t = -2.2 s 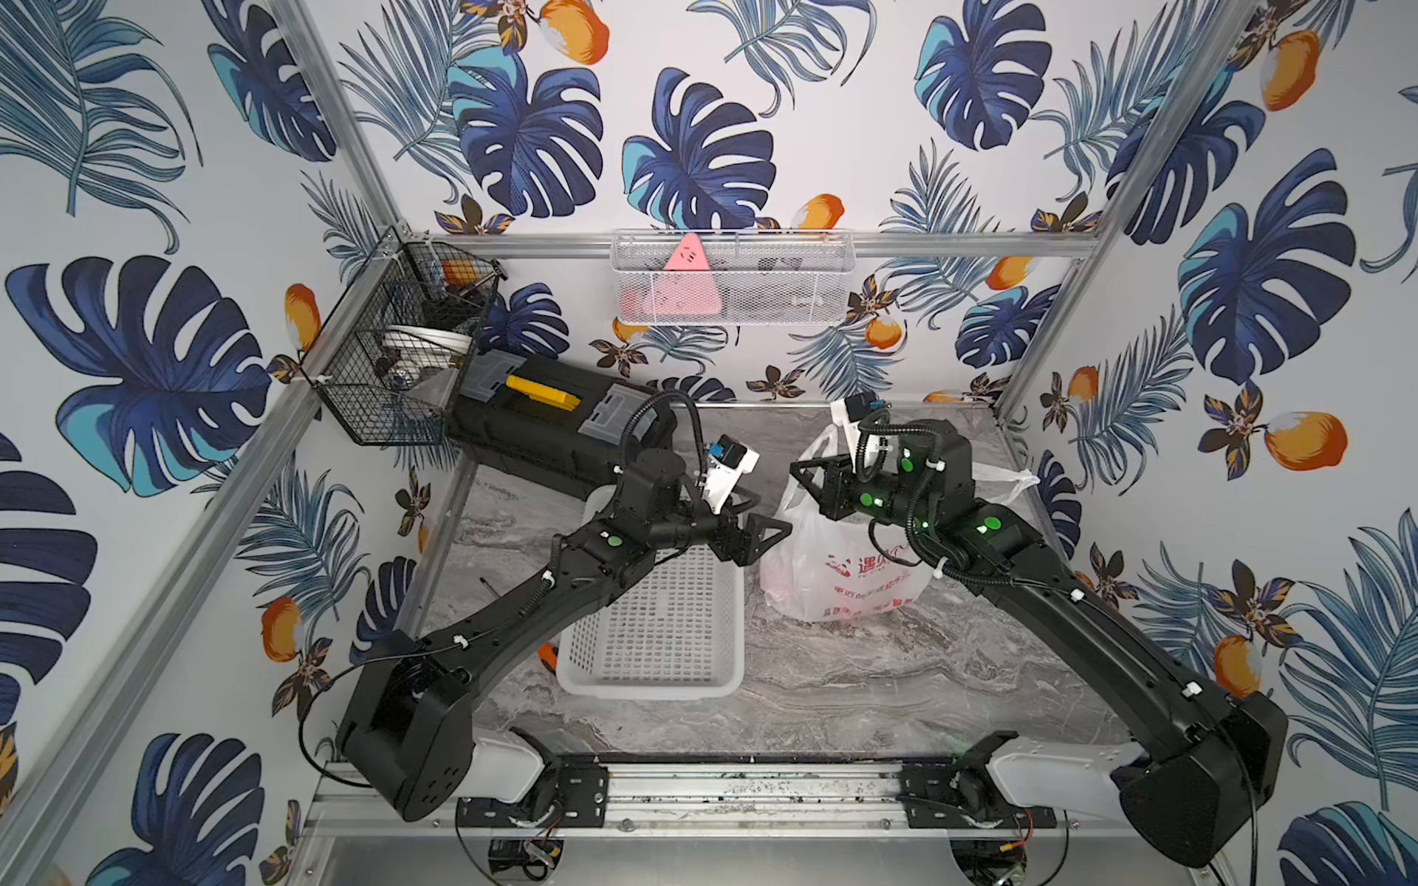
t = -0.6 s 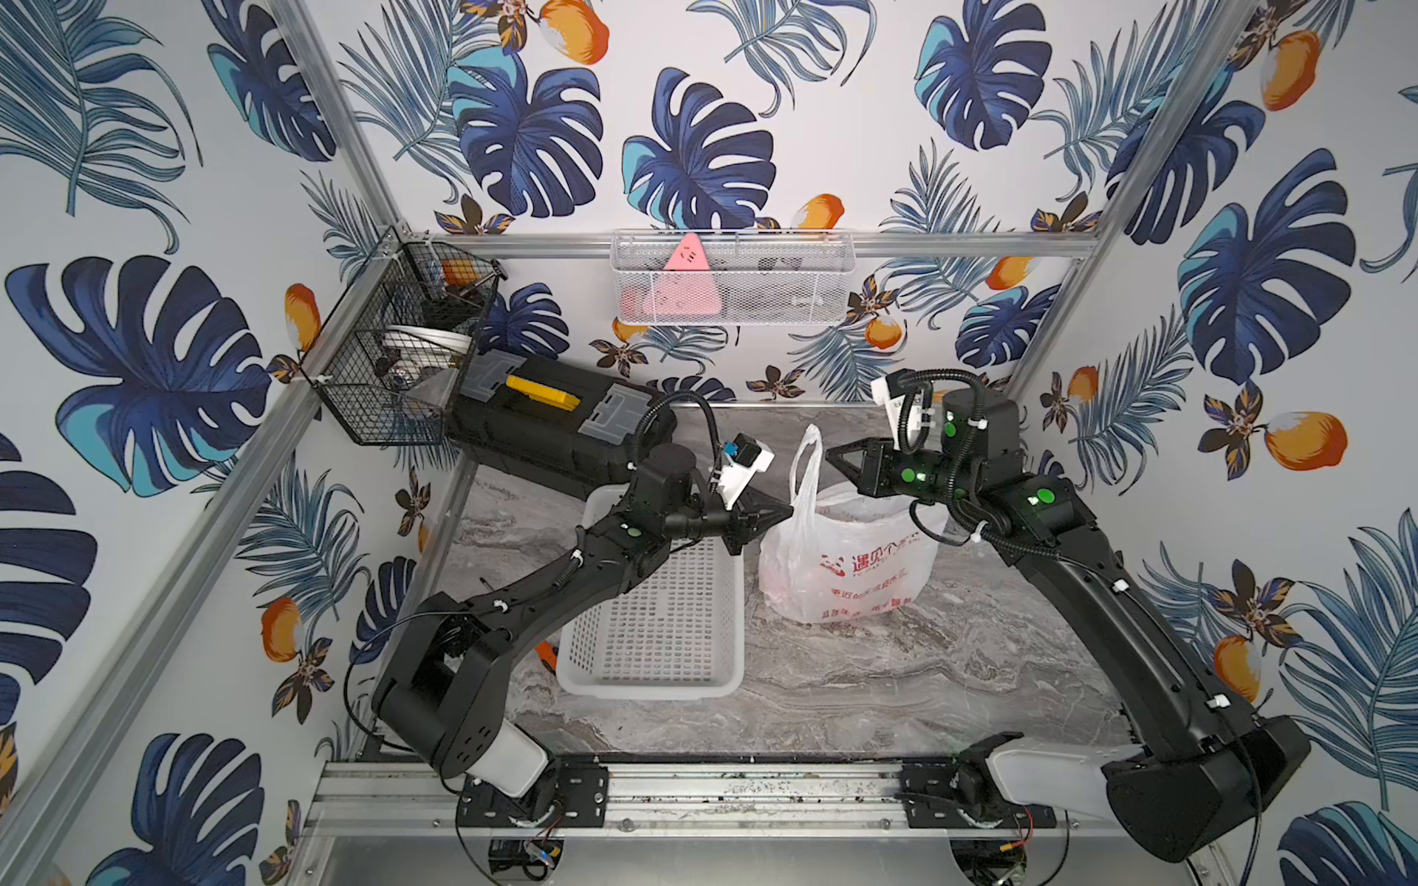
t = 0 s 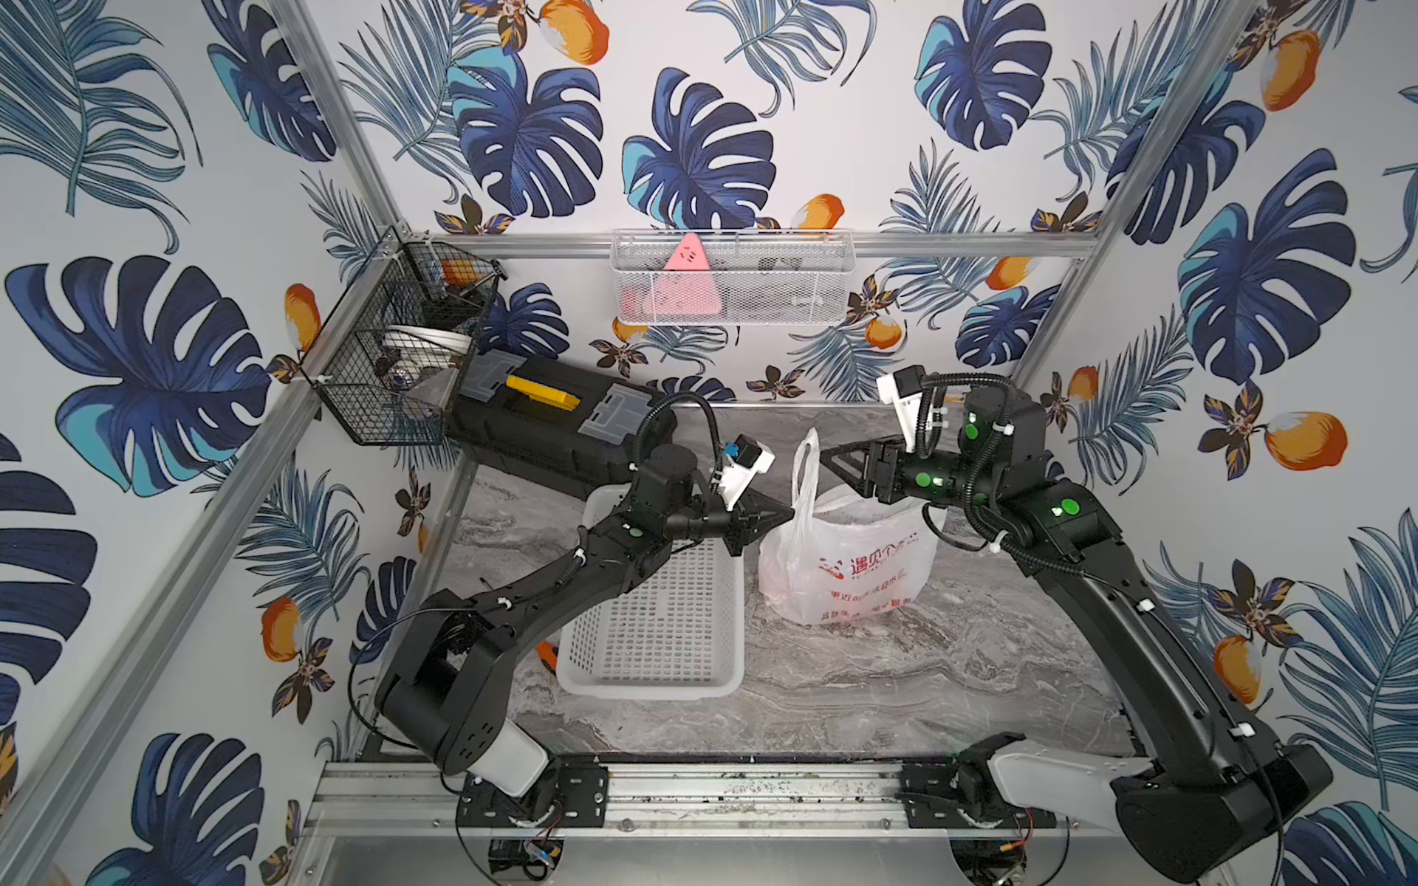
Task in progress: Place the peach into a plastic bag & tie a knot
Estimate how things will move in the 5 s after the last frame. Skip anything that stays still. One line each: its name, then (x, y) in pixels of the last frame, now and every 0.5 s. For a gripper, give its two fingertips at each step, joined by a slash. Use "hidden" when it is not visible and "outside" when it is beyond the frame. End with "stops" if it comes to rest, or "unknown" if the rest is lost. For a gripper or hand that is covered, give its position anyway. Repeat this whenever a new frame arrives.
robot's left gripper: (792, 512)/(793, 514) (795, 517)/(796, 518) (783, 497)/(802, 526) (791, 482)/(813, 509) (808, 484)/(815, 493) (797, 487)/(798, 488) (796, 490)/(797, 491) (794, 492)/(795, 492) (776, 491)/(777, 492) (769, 495)/(770, 496) (767, 503)/(768, 504)
robot's right gripper: (821, 456)/(837, 452) (804, 445)/(808, 444) (805, 448)/(806, 448) (802, 448)/(803, 448) (796, 446)/(799, 446) (950, 426)/(985, 449) (981, 459)/(1018, 489) (966, 449)/(968, 451) (964, 423)/(964, 423) (937, 426)/(938, 427) (920, 426)/(923, 431)

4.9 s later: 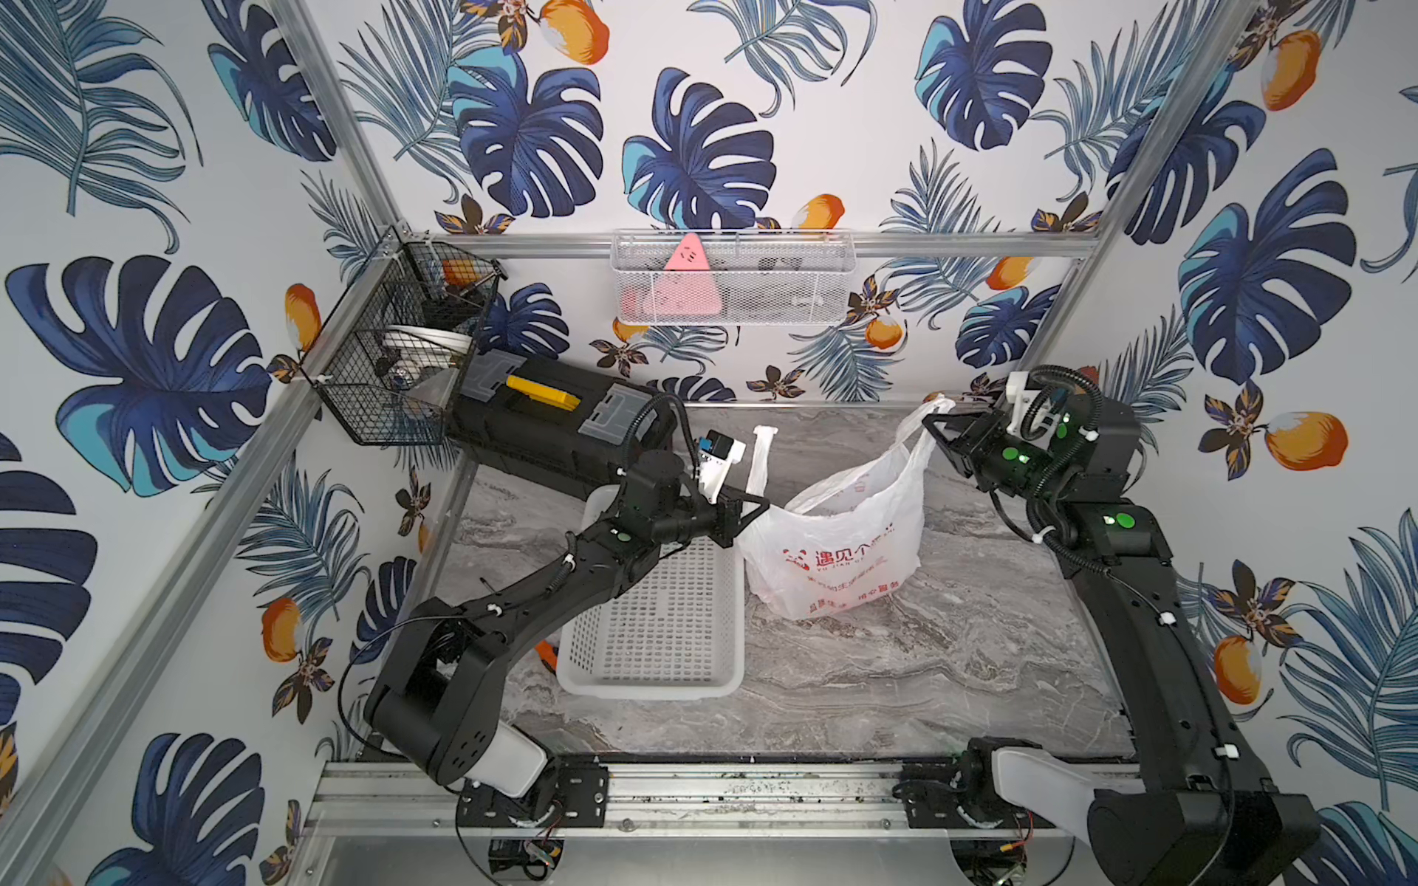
white plastic bag with red print: (837, 534) (826, 538) (822, 538) (818, 538) (815, 539) (815, 544) (815, 549) stops
robot's left gripper: (767, 503)/(768, 503) (753, 494)/(755, 494) (751, 492)/(752, 492) (754, 493)/(755, 493) (756, 495)/(757, 495) (757, 494)/(758, 495) (781, 495)/(782, 495) (797, 523)/(799, 523) (790, 525)/(798, 528) (794, 507)/(809, 512) (808, 496)/(818, 499)
robot's right gripper: (925, 418)/(927, 422) (925, 433)/(941, 451) (904, 480)/(929, 495) (876, 449)/(902, 459) (859, 447)/(881, 450) (854, 446)/(866, 446) (852, 462)/(855, 462) (824, 513)/(827, 511) (811, 522)/(814, 519) stops

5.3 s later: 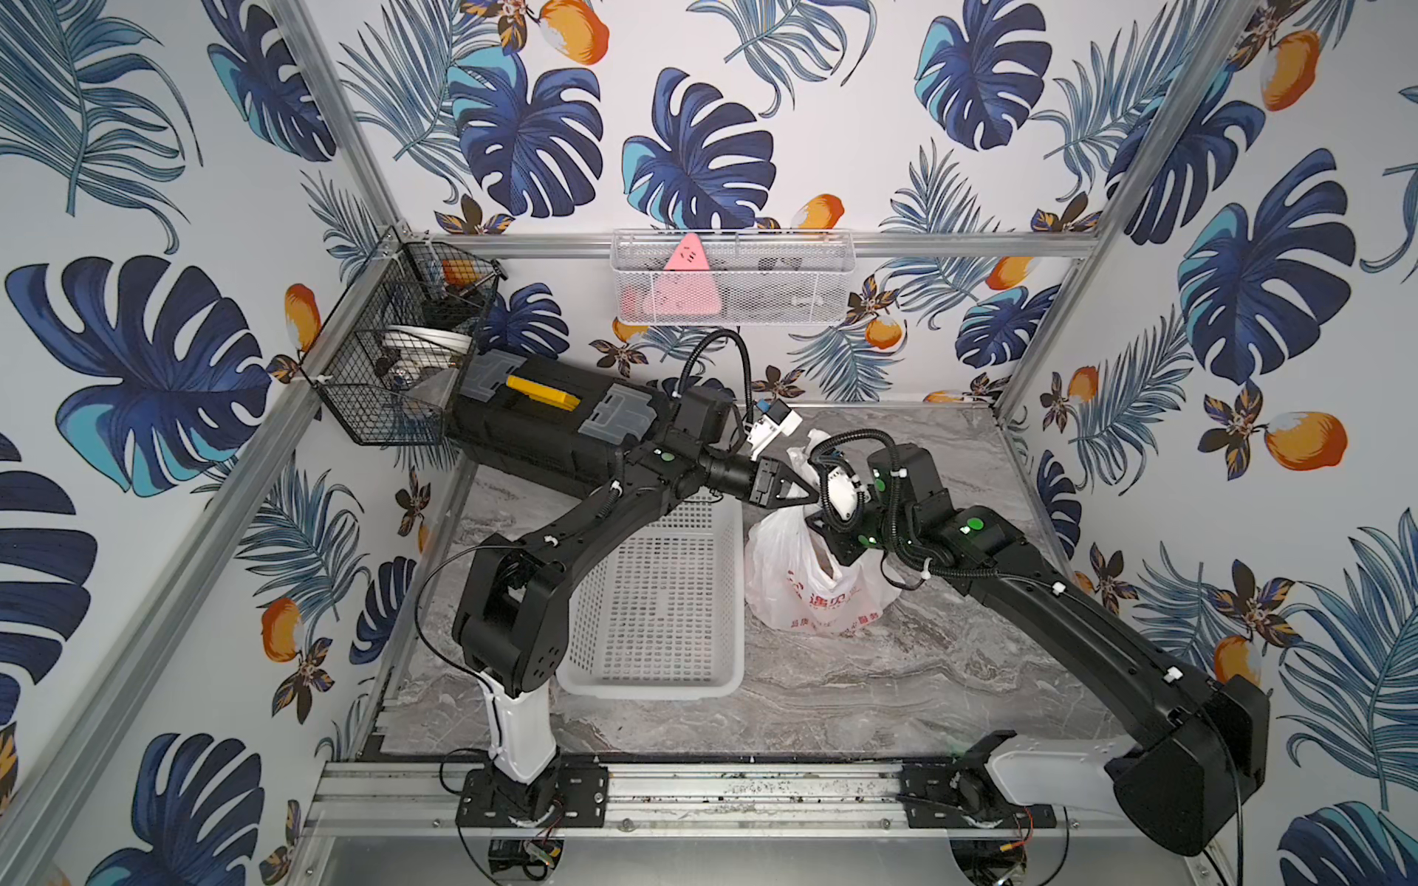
robot's left gripper: (814, 496)/(819, 497) (813, 499)/(815, 500) (809, 500)/(809, 500) (813, 505)/(813, 506) (815, 517)/(815, 517) (809, 503)/(810, 504) (804, 503)/(806, 505) (798, 511)/(802, 514) (792, 504)/(793, 505) (793, 500)/(795, 500) (780, 511)/(785, 512)
robot's right gripper: (806, 522)/(812, 516) (822, 512)/(830, 508) (814, 511)/(840, 498) (813, 450)/(834, 466) (811, 453)/(814, 456) (835, 468)/(835, 468) (813, 511)/(813, 511) (804, 508)/(805, 508) (808, 488)/(809, 488) (794, 517)/(794, 518) (793, 520)/(793, 521)

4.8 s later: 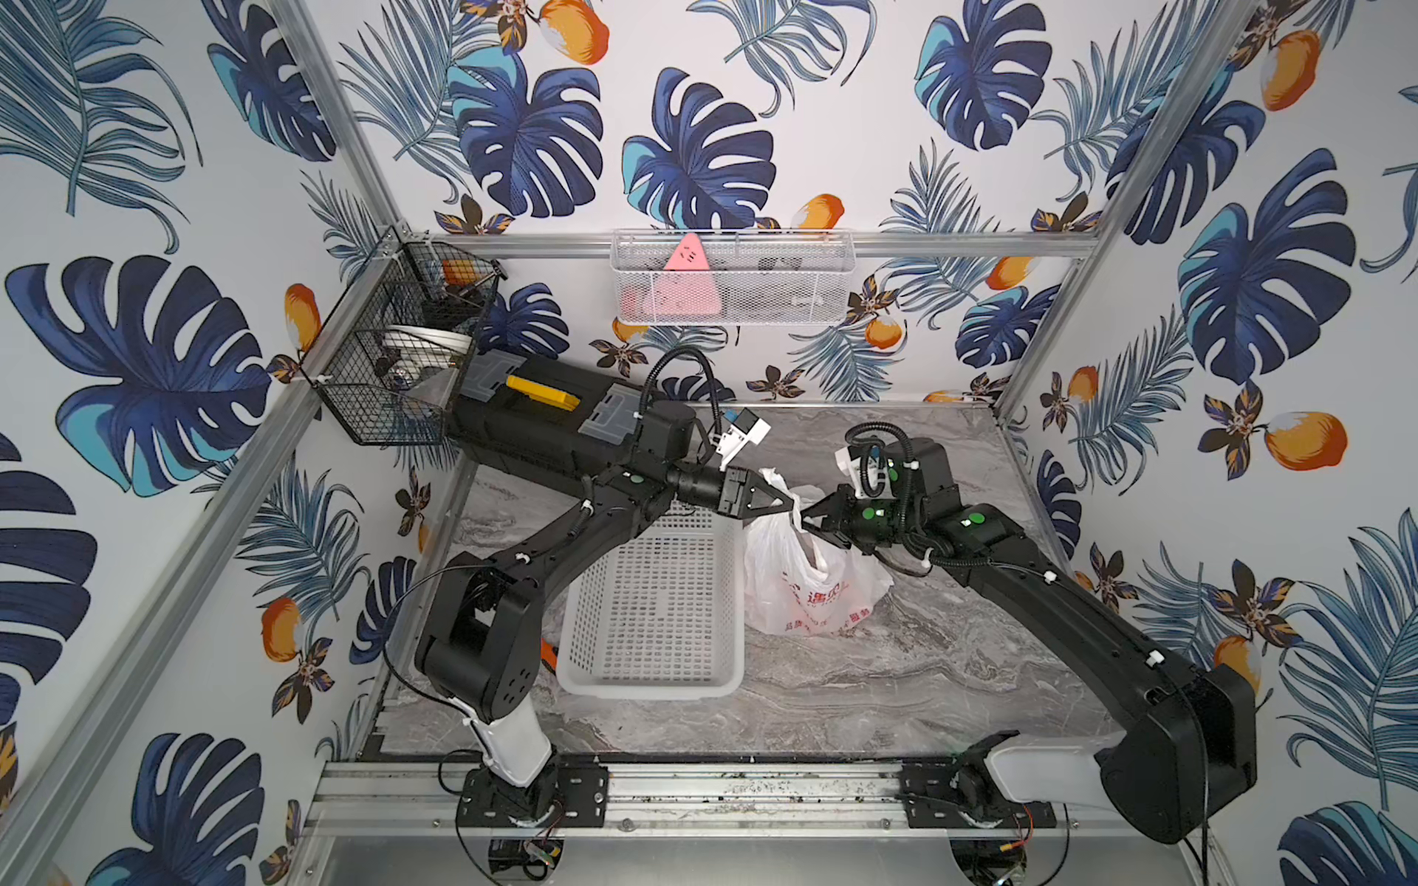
robot's right gripper: (793, 520)/(794, 520) (792, 520)/(792, 521) (787, 524)/(788, 524) (811, 496)/(828, 500) (797, 537)/(824, 510) (786, 534)/(809, 506) (790, 534)/(810, 504) (784, 534)/(803, 508) (786, 534)/(802, 512) (782, 530)/(788, 523) (785, 505)/(787, 503)

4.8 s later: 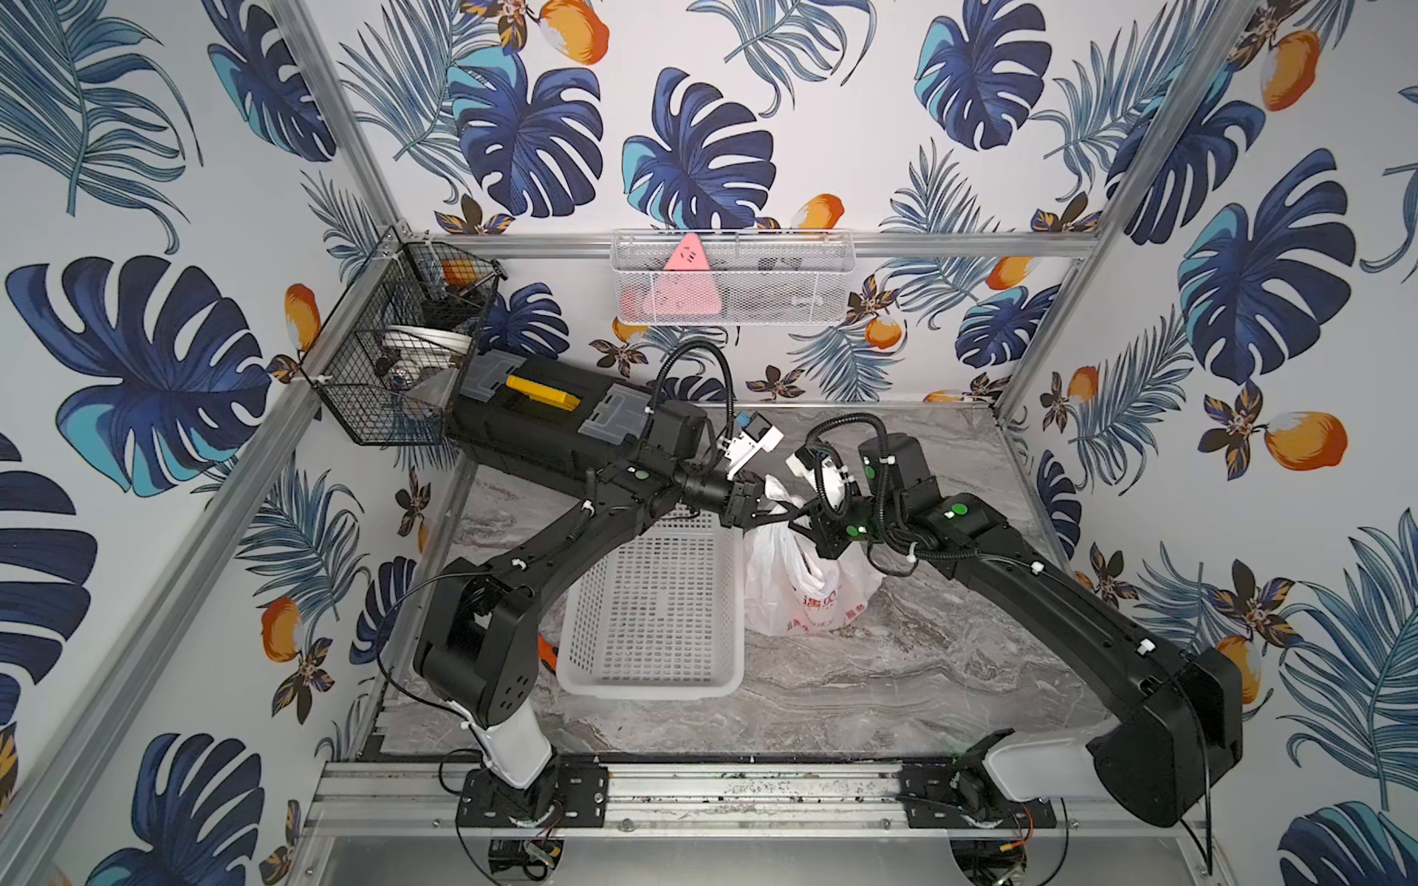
robot's left gripper: (797, 513)/(799, 516) (789, 536)/(792, 541) (775, 521)/(779, 527) (764, 517)/(772, 522) (788, 533)/(797, 539) (763, 520)/(772, 529) (770, 514)/(778, 523) (771, 516)/(772, 518) (755, 508)/(756, 509) stops
robot's right gripper: (785, 520)/(787, 518) (782, 504)/(786, 502) (778, 503)/(781, 501) (775, 505)/(777, 503) (769, 503)/(774, 499) (773, 501)/(775, 499) (769, 504)/(771, 502) (785, 503)/(788, 500) (786, 503)/(790, 499) (799, 495)/(808, 489) (807, 473)/(829, 479)

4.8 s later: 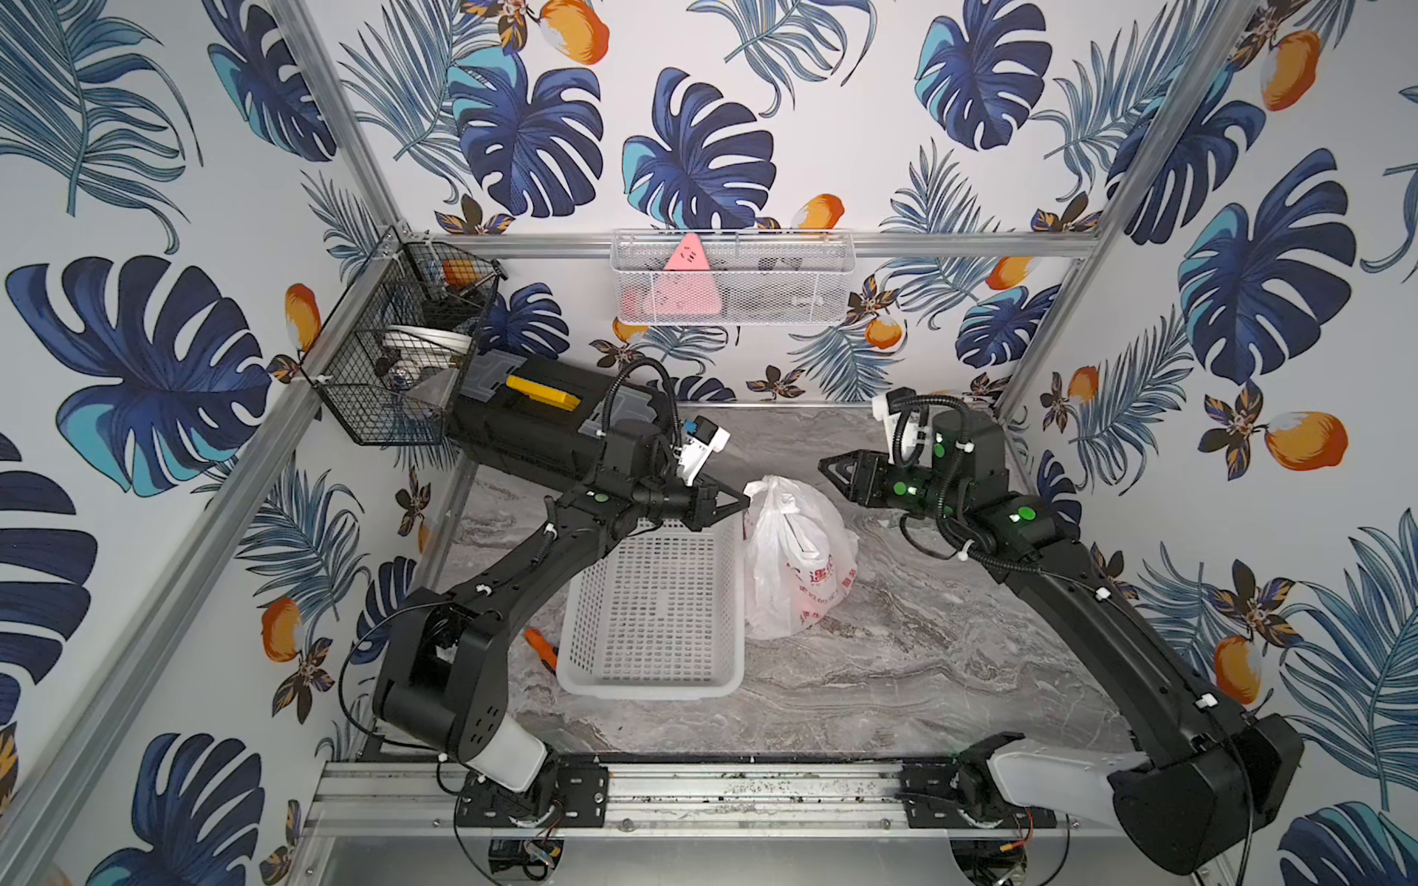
white plastic bag with red print: (795, 560) (797, 560) (798, 559) (798, 559) (798, 561) (798, 563) (803, 559) (816, 547) stops
robot's left gripper: (748, 501)/(749, 502) (760, 497)/(760, 497) (761, 497)/(762, 497) (761, 493)/(762, 494) (755, 488)/(756, 488) (742, 501)/(743, 501) (738, 497)/(739, 497) (731, 517)/(733, 518) (717, 517)/(718, 517) (699, 521)/(701, 521) (708, 525)/(709, 525)
robot's right gripper: (819, 465)/(835, 466) (785, 489)/(811, 496) (786, 509)/(804, 515) (789, 518)/(789, 518) (815, 516)/(815, 516) (847, 536)/(847, 536) (878, 523)/(879, 524) (913, 533)/(914, 533) (914, 522)/(914, 523) (915, 529)/(916, 530) (927, 538)/(928, 538)

